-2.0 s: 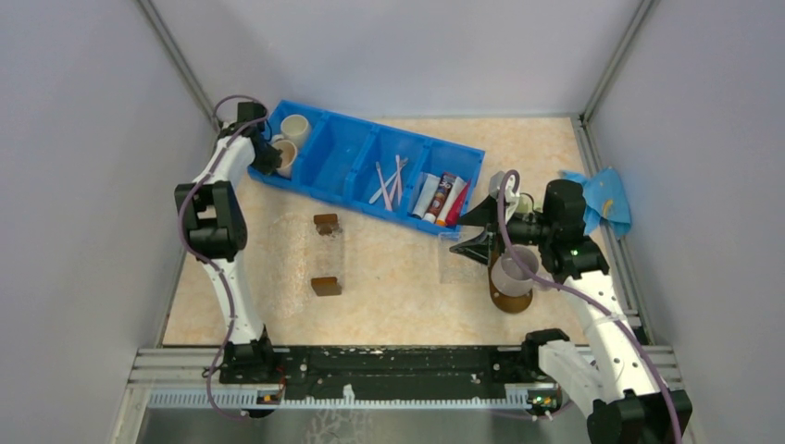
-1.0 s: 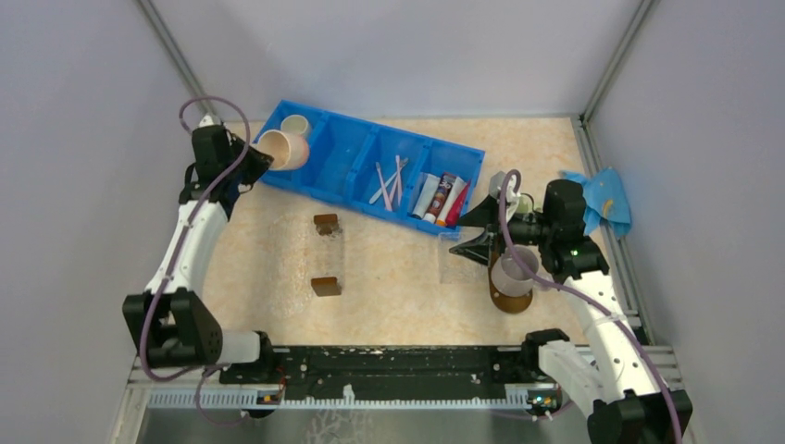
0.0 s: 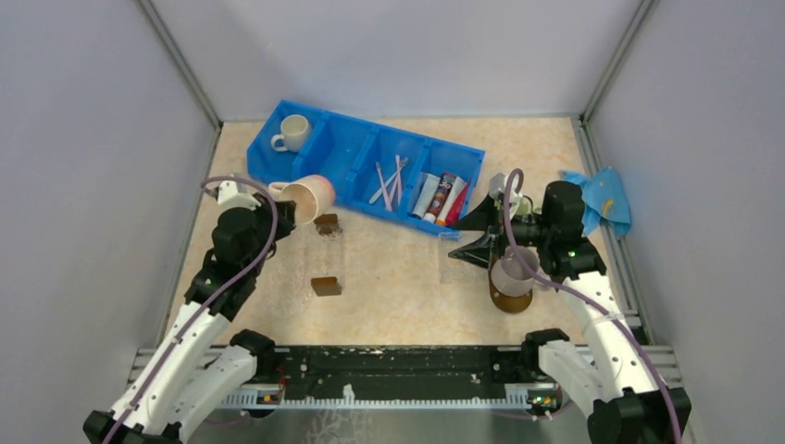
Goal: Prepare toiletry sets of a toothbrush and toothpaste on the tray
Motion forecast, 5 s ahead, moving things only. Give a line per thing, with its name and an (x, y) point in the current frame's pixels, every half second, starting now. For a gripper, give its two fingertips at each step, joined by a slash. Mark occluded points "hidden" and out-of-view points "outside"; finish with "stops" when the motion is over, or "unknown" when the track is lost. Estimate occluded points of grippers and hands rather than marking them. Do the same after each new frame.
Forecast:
pink mug: (308, 199) (297, 202) (286, 206) (278, 209) (284, 214) (287, 216) stops
robot's left gripper: (291, 203)/(292, 202) (251, 215)/(252, 213) (261, 226)/(262, 225) (267, 220)/(268, 219) (272, 225)/(273, 224) (272, 226)/(273, 225) (272, 227)/(274, 225) (268, 234)/(278, 225) (254, 223)/(273, 202) (260, 156)/(288, 144) (266, 131)/(282, 109)

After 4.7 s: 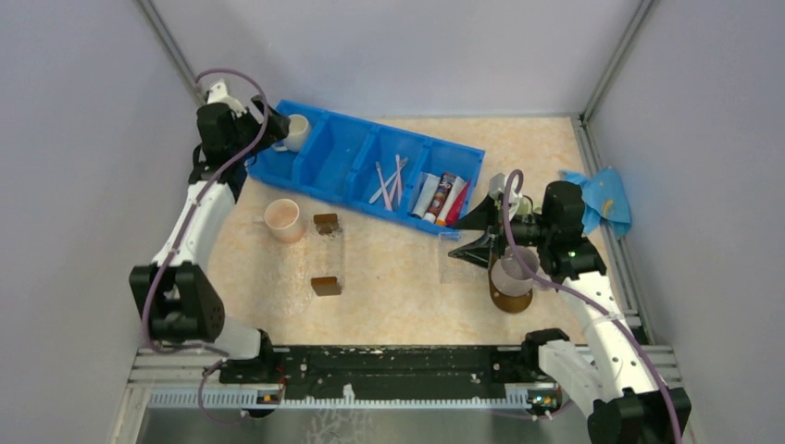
pale cream-green mug: (293, 132) (294, 132) (294, 132) (294, 135) (293, 138) (292, 141) (289, 145) (275, 132) (258, 172) (263, 234) (274, 272)
robot's left gripper: (261, 132)/(287, 119) (277, 144)/(287, 126) (280, 150)/(290, 130) (285, 153)/(294, 134) (282, 158)/(287, 147) (282, 163)/(286, 154) (285, 158)/(285, 158) (263, 137)/(263, 137) (245, 187)/(245, 187) (248, 260)/(248, 260) (258, 287)/(258, 287)

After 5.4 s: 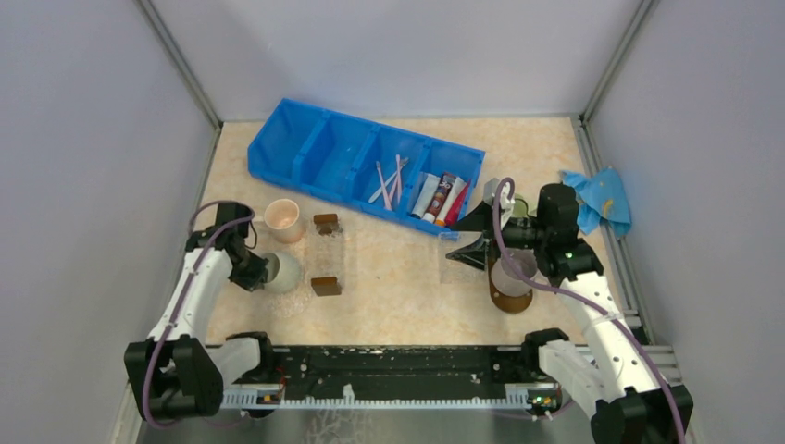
robot's left gripper: (263, 285)/(263, 285) (264, 286)/(269, 279) (254, 269)/(268, 248) (282, 228)/(294, 215) (347, 198)/(361, 200) (386, 149)/(402, 162) (432, 112)/(450, 132) (442, 148)/(450, 156) (441, 162)/(449, 168) (439, 176)/(449, 184) (437, 186)/(447, 193)
robot's right gripper: (445, 253)/(449, 228) (445, 253)/(449, 228) (445, 253)/(449, 228) (445, 253)/(450, 227) (446, 254)/(452, 228) (450, 228)/(456, 206) (489, 179)/(501, 164) (499, 187)/(511, 177) stops

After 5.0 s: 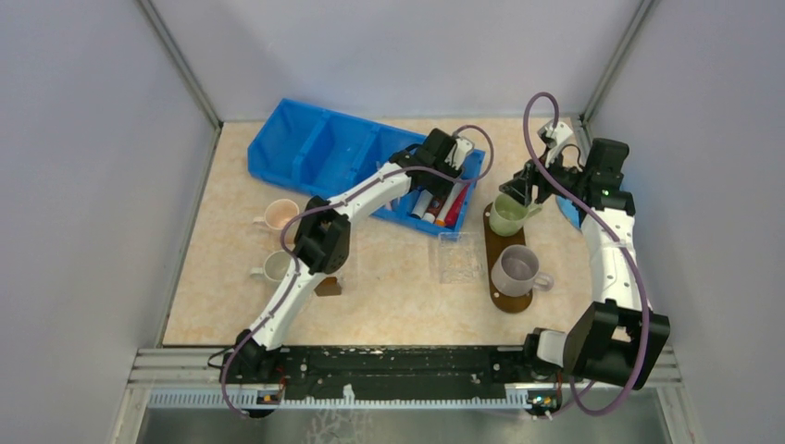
dark red toothpaste tube with white cap: (439, 196) (439, 196) (439, 196) (439, 195) (443, 181) (451, 177) (466, 192) (473, 200) (473, 205) (473, 209) (471, 214)
robot's left gripper: (437, 186)/(447, 194) (438, 188)/(446, 195) (442, 191)/(446, 194) (439, 188)/(439, 188) (437, 166)/(437, 166) (453, 172)/(453, 172) (472, 190)/(472, 190) (481, 195)/(481, 195) (478, 188)/(484, 204) (458, 171)/(471, 200) (422, 152)/(447, 179)
robot's right gripper: (501, 186)/(513, 175) (500, 186)/(513, 175) (500, 186)/(512, 175) (496, 191)/(507, 181) (488, 195)/(496, 184) (481, 194)/(489, 177) (479, 187)/(488, 169) (479, 181)/(482, 176) (478, 182)/(480, 179) stops

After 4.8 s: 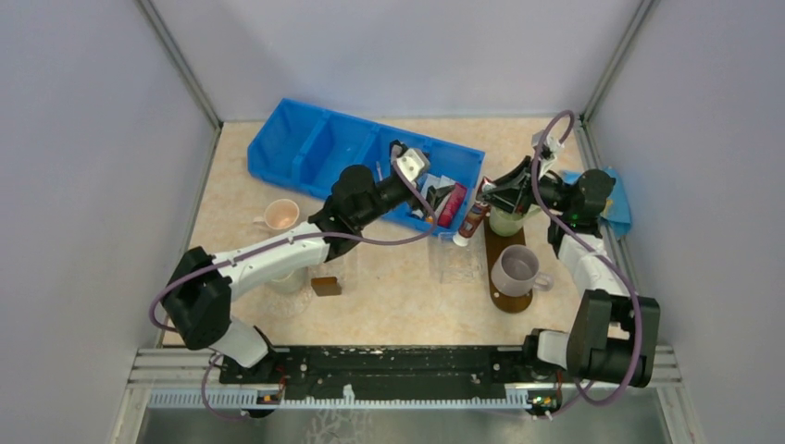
dark red toothpaste tube with white cap: (473, 211) (467, 219) (460, 227) (455, 231) (453, 232) (454, 234) (455, 240) stops
robot's left gripper: (430, 155)/(453, 184) (413, 146)/(440, 172) stops
robot's right gripper: (477, 193)/(478, 188) (464, 201)/(465, 196) (449, 222)/(449, 216) (445, 214)/(446, 208) (444, 216)/(445, 211) (445, 218)/(445, 213) (445, 226)/(446, 221) (445, 235)/(446, 225) (447, 236)/(448, 229) (447, 230)/(448, 223) (446, 237)/(451, 213)

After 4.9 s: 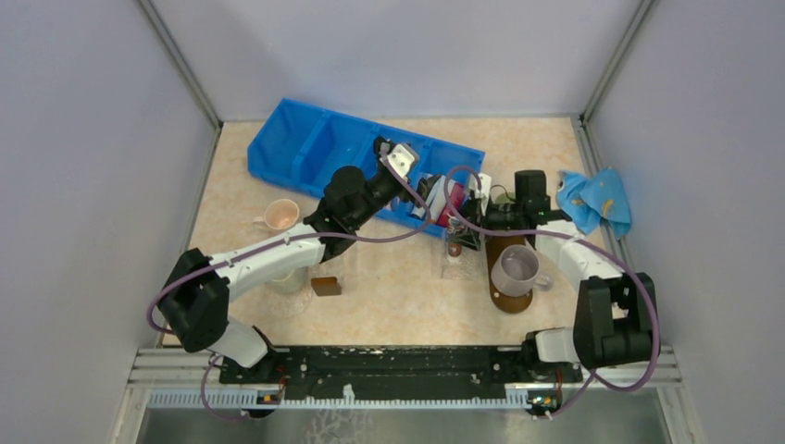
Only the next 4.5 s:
robot's left gripper: (412, 146)/(440, 172) (414, 148)/(441, 175) (414, 142)/(438, 166) (433, 154)/(445, 163) (440, 171)/(451, 178) (441, 176)/(452, 182) (439, 187)/(451, 195) (438, 192)/(449, 200) (441, 196)/(446, 200) (439, 193)/(442, 195)
robot's right gripper: (446, 238)/(451, 216) (453, 229)/(458, 202) (468, 218)/(475, 192) (479, 196)/(493, 177) stops

